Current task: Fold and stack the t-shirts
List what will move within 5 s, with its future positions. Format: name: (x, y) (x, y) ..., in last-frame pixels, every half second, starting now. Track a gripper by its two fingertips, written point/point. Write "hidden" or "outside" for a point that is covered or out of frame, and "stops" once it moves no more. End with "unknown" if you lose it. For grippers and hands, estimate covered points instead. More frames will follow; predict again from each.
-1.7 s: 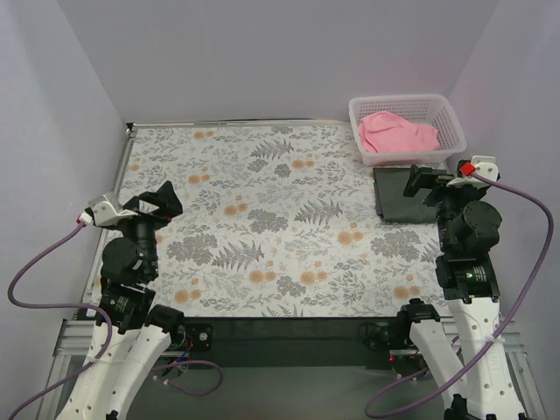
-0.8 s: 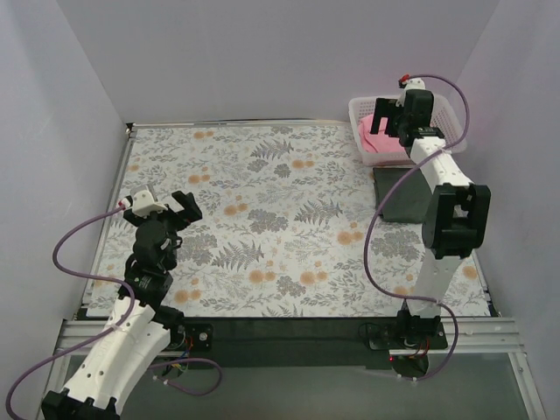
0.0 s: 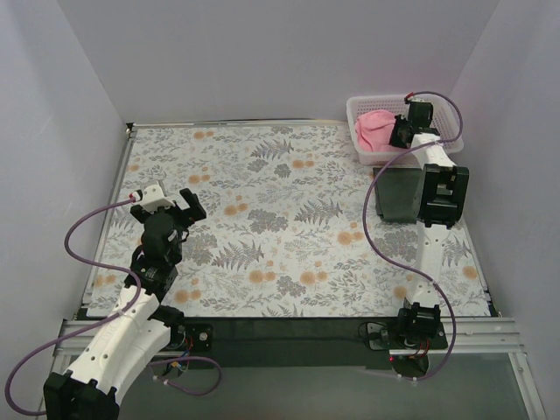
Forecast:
pink t-shirt: (390, 133) (339, 152) (288, 171) (264, 194) (278, 217) (278, 217) (278, 217) (277, 216) (278, 212) (279, 207) (275, 201)
robot's left gripper: (162, 204)/(195, 193) (159, 202)/(192, 191) (154, 201)/(187, 189) (166, 204)/(198, 195) (212, 221)/(237, 213) (235, 232)/(251, 226) (240, 235)/(250, 231) (253, 212)/(254, 211) (318, 150)/(320, 150) (301, 130)/(303, 130) (275, 133)/(277, 133)
robot's right gripper: (390, 142)/(392, 142) (380, 74)/(381, 74) (291, 49)/(293, 48) (330, 180)/(341, 178) (328, 213)/(344, 208) (328, 230)/(343, 225) (333, 231)/(348, 226) (329, 233)/(343, 228) (342, 211)/(360, 205) (307, 241)/(320, 233) (296, 237)/(313, 229)

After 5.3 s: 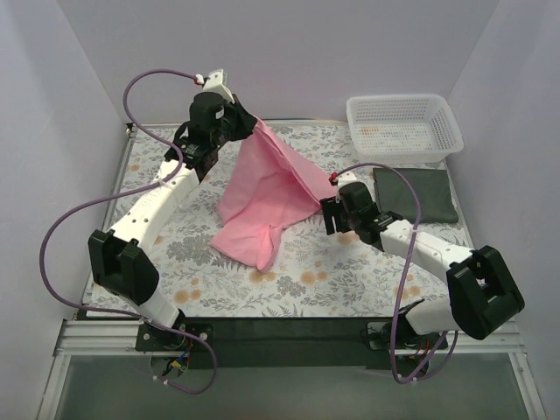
pink t-shirt: (268, 194) (248, 186) (246, 191) (245, 194) (245, 194) (245, 194) (245, 195) (244, 198) (244, 200) (246, 203) (253, 210)
robot's left gripper: (253, 119)/(256, 119) (226, 96)/(230, 95) (218, 149)/(243, 141) (253, 247)/(278, 244) (263, 257)/(281, 255) (272, 251)/(279, 251) (272, 246)/(274, 246) (254, 243)/(256, 243) (242, 243)/(245, 243) (218, 229)/(220, 229) (170, 181)/(173, 180)
robot's right gripper: (326, 222)/(345, 216) (321, 223)/(340, 216) (323, 225)/(342, 218) (324, 225)/(344, 218) (325, 226)/(344, 219) (325, 227)/(344, 220) (318, 208)/(335, 204) (304, 188)/(317, 188) (303, 192)/(311, 194) (313, 192)/(314, 192) (359, 199)/(364, 202)

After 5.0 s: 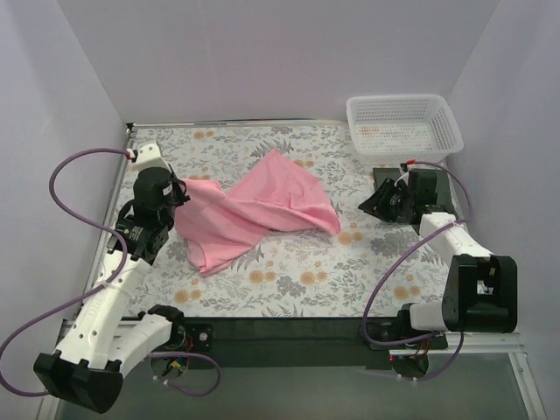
pink t-shirt: (254, 210) (257, 212) (257, 212) (257, 212) (255, 211) (251, 195) (244, 130) (267, 143) (238, 231) (271, 245) (278, 231)
robot's left gripper: (173, 182)/(176, 181) (188, 202)/(190, 201) (190, 202)/(192, 202) (190, 203)/(192, 202) (190, 203)/(192, 202) (188, 171)/(191, 171) (136, 49)/(140, 48) (39, 63)/(44, 63) (129, 68)/(133, 67) (215, 156)/(217, 156) (210, 147)/(212, 147)
robot's right gripper: (360, 205)/(365, 209) (324, 226)/(338, 224) (319, 245)/(330, 238) (320, 252)/(329, 244) (325, 244)/(330, 240) (331, 219)/(332, 218) (373, 87)/(376, 86) (443, 106)/(446, 105) (373, 122)/(375, 120) (344, 173)/(345, 172) (351, 153)/(352, 152)

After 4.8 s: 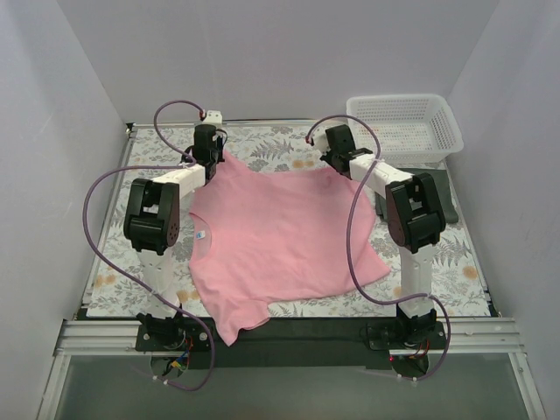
pink t-shirt: (277, 237) (280, 221) (280, 221) (280, 221) (278, 221) (275, 220) (275, 220) (276, 221) (276, 221) (275, 220) (266, 206)
robot's left gripper: (213, 150)/(215, 150) (205, 146)/(208, 146) (190, 143)/(207, 141) (203, 172)/(226, 163) (210, 225)/(229, 218) (202, 218)/(220, 210) (202, 217)/(220, 210) (201, 216)/(220, 209) (200, 218)/(222, 209) (198, 227)/(215, 219) (190, 209)/(207, 200)
robot's right gripper: (347, 163)/(348, 162) (352, 145)/(353, 144) (337, 147)/(350, 138) (328, 191)/(343, 185) (368, 224)/(373, 224) (366, 247)/(368, 247) (370, 254)/(373, 255) (374, 262)/(378, 265) (370, 247)/(382, 251) (358, 238)/(368, 240) (353, 221)/(362, 222)

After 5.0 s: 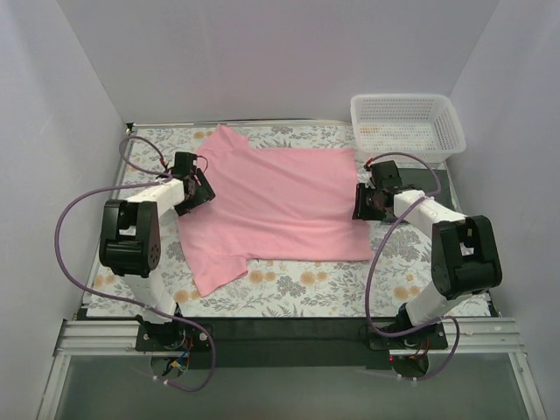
pink t-shirt: (266, 206) (266, 206) (266, 206) (266, 207) (267, 208) (267, 210) (267, 210) (267, 204) (267, 198) stops
robot's left gripper: (189, 210)/(208, 200) (183, 229)/(203, 216) (180, 259)/(194, 246) (183, 260)/(188, 256) (185, 259)/(187, 257) (186, 260)/(187, 258) (184, 259)/(186, 258) (182, 247)/(184, 245) (182, 235)/(184, 233) (184, 227)/(185, 225) (185, 223)/(187, 222)
robot's right gripper: (353, 217)/(362, 218) (359, 257)/(374, 258) (359, 255)/(373, 256) (358, 253)/(372, 255) (357, 262)/(369, 263) (361, 266)/(370, 268) (367, 269)/(369, 269) (369, 246)/(371, 246) (368, 229)/(370, 229) (367, 217)/(369, 217) (366, 214)/(367, 214)

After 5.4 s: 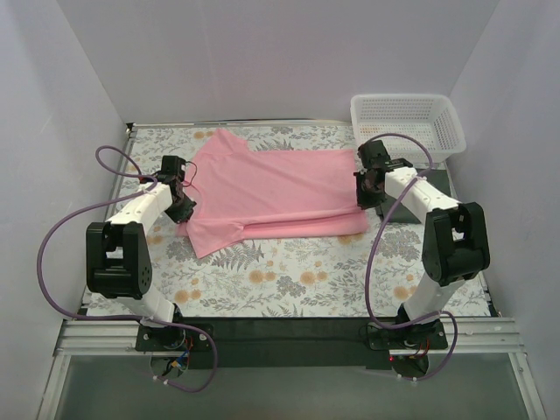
robot's left gripper: (185, 220)/(187, 219) (184, 221)/(186, 220) (180, 224)/(191, 213) (179, 247)/(195, 231) (197, 257)/(206, 249) (203, 247)/(205, 245) (209, 203)/(211, 201) (208, 192)/(209, 191) (209, 194)/(212, 190) (190, 194)/(202, 178) (185, 211)/(191, 204)
robot's right gripper: (363, 207)/(365, 207) (363, 208)/(364, 208) (357, 209)/(366, 209) (338, 204)/(355, 203) (341, 223)/(359, 221) (343, 224)/(360, 222) (345, 225)/(362, 223) (348, 225)/(366, 223) (351, 229)/(369, 226) (354, 231)/(371, 230) (350, 220)/(357, 221)

